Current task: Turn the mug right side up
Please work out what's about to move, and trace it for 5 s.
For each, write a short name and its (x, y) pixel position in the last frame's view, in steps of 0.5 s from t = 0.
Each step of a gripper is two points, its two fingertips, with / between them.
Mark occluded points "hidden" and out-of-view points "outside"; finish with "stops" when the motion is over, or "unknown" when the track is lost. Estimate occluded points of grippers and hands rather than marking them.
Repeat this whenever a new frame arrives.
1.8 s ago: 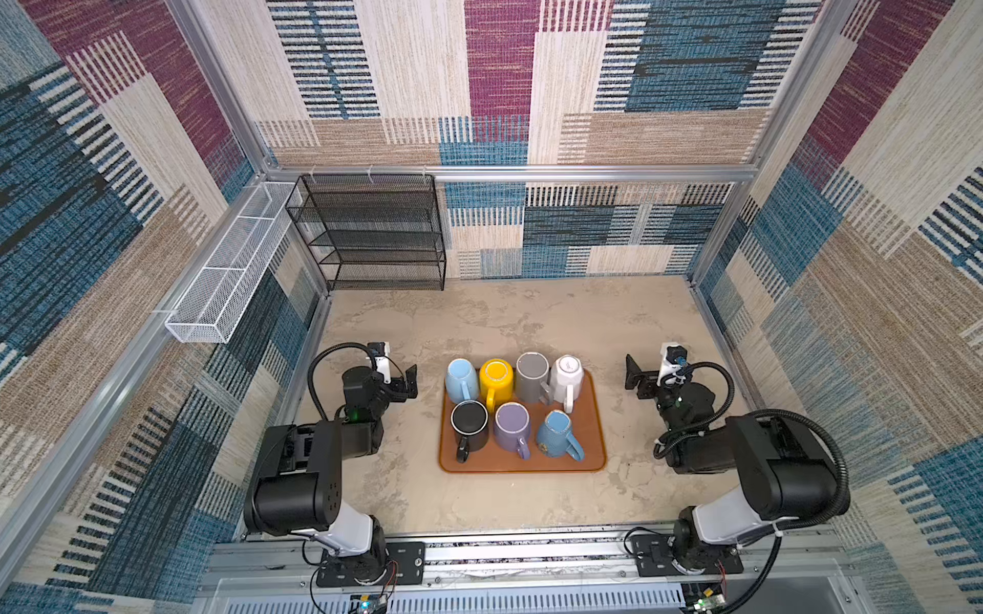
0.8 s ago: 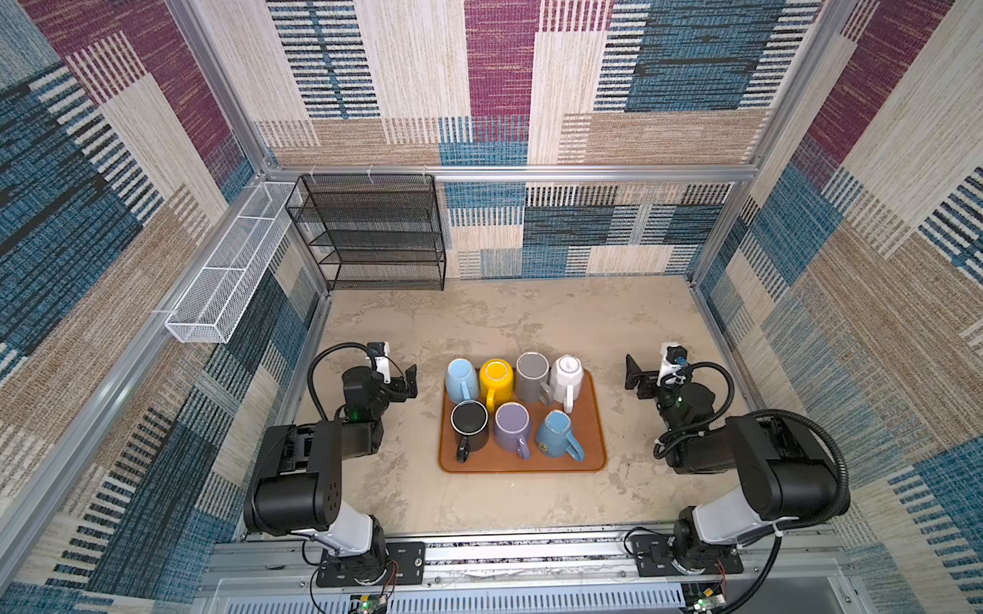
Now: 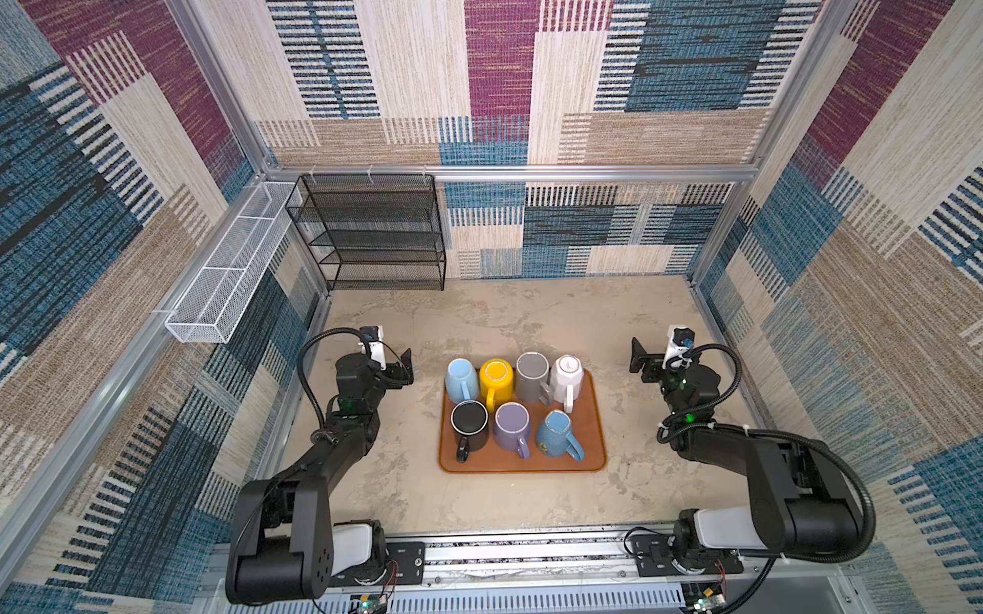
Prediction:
light blue mug: (461, 379) (461, 379) (461, 379) hidden hidden hidden hidden hidden (461, 376) (459, 365) (462, 352)
robot's left gripper: (371, 352)/(408, 352) (401, 341)/(436, 338) (424, 384)/(453, 381) (448, 387)/(477, 386) (453, 390)/(474, 390) (459, 389)/(471, 389) (459, 389)/(463, 390) (456, 389)/(460, 389) (453, 378)/(456, 378) (449, 378)/(453, 377) (450, 369)/(453, 369)
robot's right gripper: (635, 340)/(674, 339) (608, 317)/(646, 312) (594, 337)/(628, 335) (585, 353)/(617, 350) (584, 358)/(616, 355) (584, 362)/(617, 358) (586, 362)/(620, 358) (587, 361)/(621, 358) (586, 362)/(620, 358) (584, 362)/(616, 359) (573, 361)/(601, 356)

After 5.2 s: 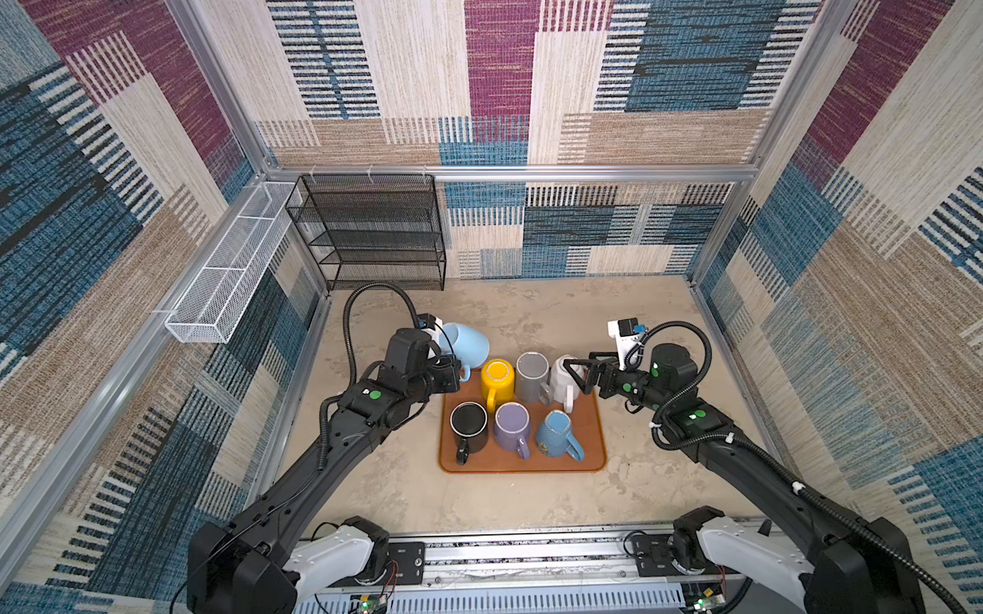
light blue mug: (465, 345) (475, 333) (483, 324) (492, 316) (499, 309) (500, 310) (499, 309) (497, 306) (493, 296) (538, 279) (574, 286)
robot's left gripper: (456, 364)/(459, 363) (468, 354)/(471, 353) (479, 345)/(481, 345) (488, 338)/(489, 338) (494, 334)/(495, 334) (494, 336)/(495, 337) (493, 335)/(494, 336) (492, 338)/(499, 343) (483, 346)/(494, 351) (462, 358)/(480, 358) (458, 364)/(476, 364)
robot's right gripper: (565, 362)/(588, 356) (535, 367)/(551, 358) (519, 362)/(528, 353) (514, 351)/(516, 346) (509, 343)/(509, 339) (506, 338)/(505, 335) (506, 337)/(506, 336) (507, 337)/(507, 336) (506, 322)/(507, 322) (546, 301)/(549, 302) (579, 303)/(582, 303)

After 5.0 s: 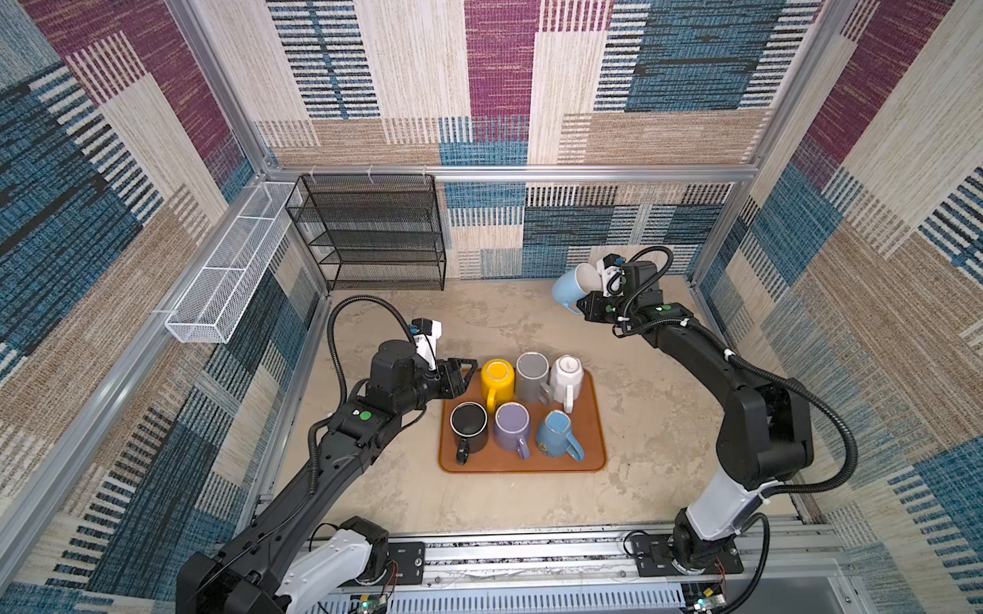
light blue mug: (574, 286) (594, 292) (607, 301) (614, 302) (616, 302) (616, 302) (616, 302) (616, 302) hidden hidden (616, 302)
robot's left gripper: (458, 364)/(476, 364) (458, 374)/(476, 373) (458, 374)/(476, 373) (459, 379)/(476, 378) (459, 379)/(477, 378) (459, 378)/(478, 377) (457, 399)/(476, 398) (449, 439)/(466, 438) (452, 448)/(470, 449) stops
robot's right gripper: (579, 303)/(582, 303) (595, 306)/(599, 306) (606, 314)/(611, 314) (616, 313)/(620, 313) (613, 315)/(624, 315) (614, 308)/(630, 307) (611, 310)/(626, 310) (582, 325)/(595, 324) (571, 336)/(583, 336) stops

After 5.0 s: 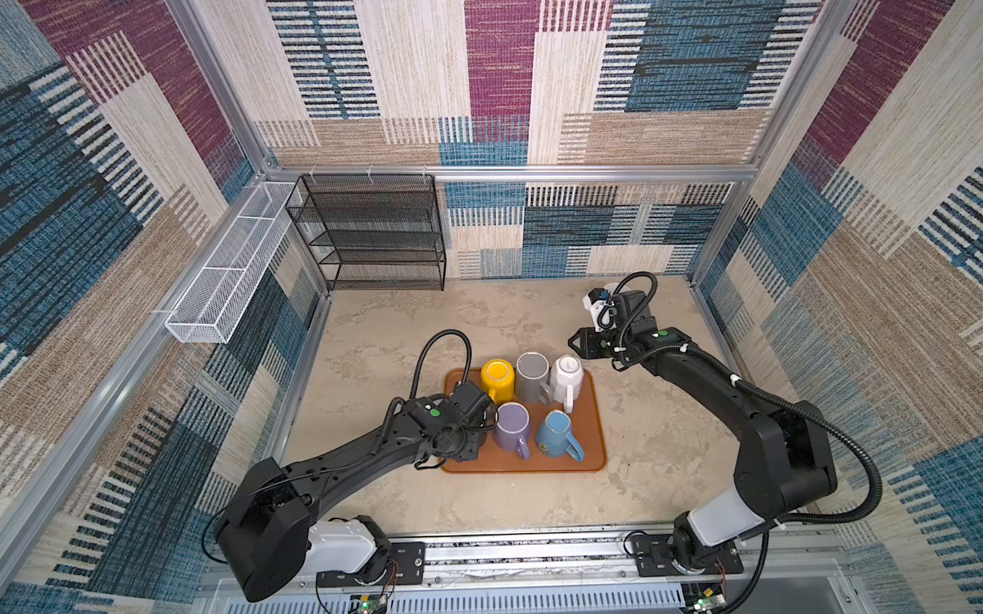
black mug: (470, 427) (468, 416) (467, 392) (473, 364) (488, 326) (499, 306) (508, 292) (516, 289) (521, 289) stops
robot's left gripper: (456, 445)/(467, 446) (458, 443)/(463, 444) (456, 420)/(461, 421) (464, 386)/(468, 387) (482, 348)/(486, 348) (495, 326)/(498, 326) (503, 319)/(505, 320) (510, 318)/(511, 319) (515, 319)/(517, 320) (522, 320)/(523, 322) (524, 319)/(525, 321)
robot's right gripper: (568, 343)/(580, 342) (572, 346)/(581, 345) (570, 345)/(578, 344) (563, 355)/(569, 354) (542, 356)/(545, 354) (533, 347)/(534, 345) (531, 333)/(532, 325) (530, 329)/(529, 322) (527, 322)/(525, 315) stops

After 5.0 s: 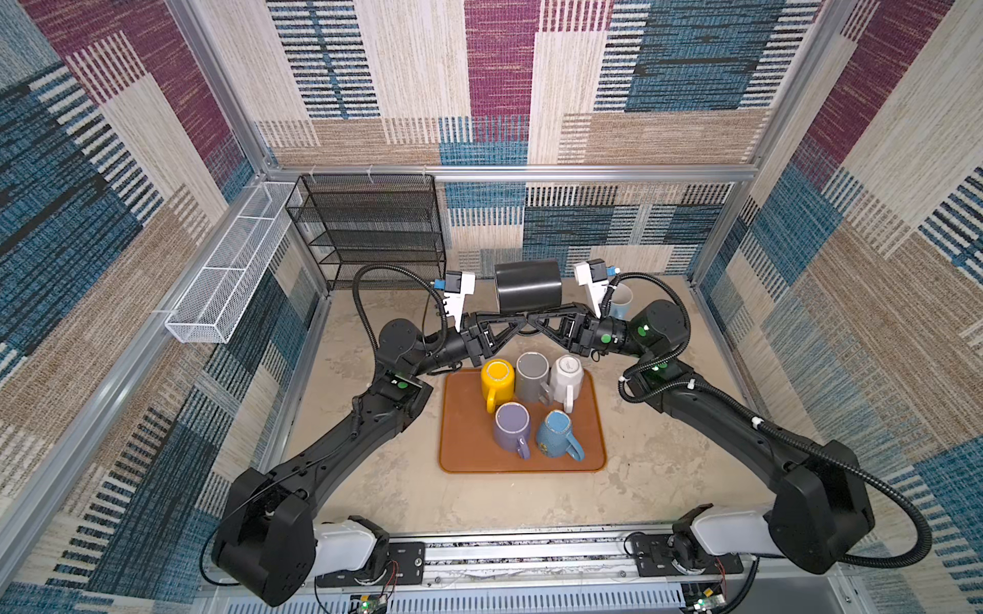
black mug: (528, 287) (529, 288) (528, 285) (539, 273) (562, 266) (571, 261) (578, 273) (582, 290) (583, 297) stops
robot's left gripper: (524, 319)/(525, 321) (526, 323)/(528, 328) (525, 323)/(531, 335) (514, 327)/(524, 340) (499, 335)/(515, 345) (485, 343)/(506, 350) (469, 358)/(494, 364) (467, 362)/(493, 368) stops
robot's right gripper: (528, 318)/(527, 315) (530, 318)/(530, 316) (531, 312)/(531, 310) (541, 301)/(542, 299) (564, 289)/(566, 289) (571, 284)/(574, 284) (576, 292)/(580, 294) (581, 305)/(586, 306) (582, 311)/(587, 312) stops

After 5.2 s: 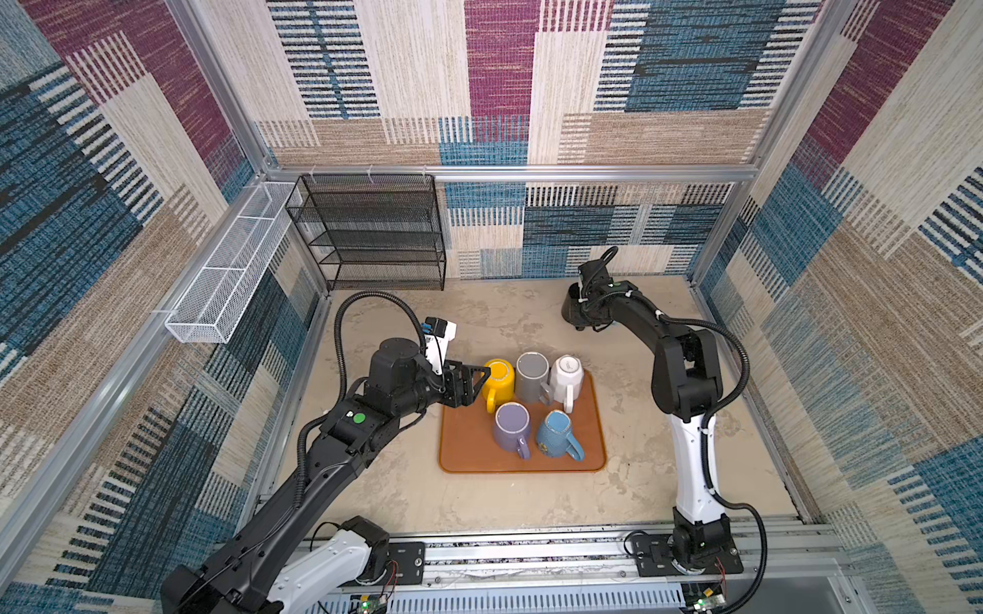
robot's left gripper: (463, 365)/(490, 372) (463, 368)/(490, 375) (461, 369)/(490, 377) (460, 372)/(490, 379) (461, 374)/(491, 381) (460, 380)/(490, 385) (461, 393)/(493, 398) (470, 389)/(495, 393) (478, 389)/(502, 394) stops
robot's right gripper: (579, 318)/(584, 318) (582, 318)/(587, 318) (582, 318)/(587, 318) (579, 314)/(593, 314) (580, 304)/(598, 304) (576, 306)/(592, 306) (562, 327)/(577, 323) (560, 336)/(575, 331) stops

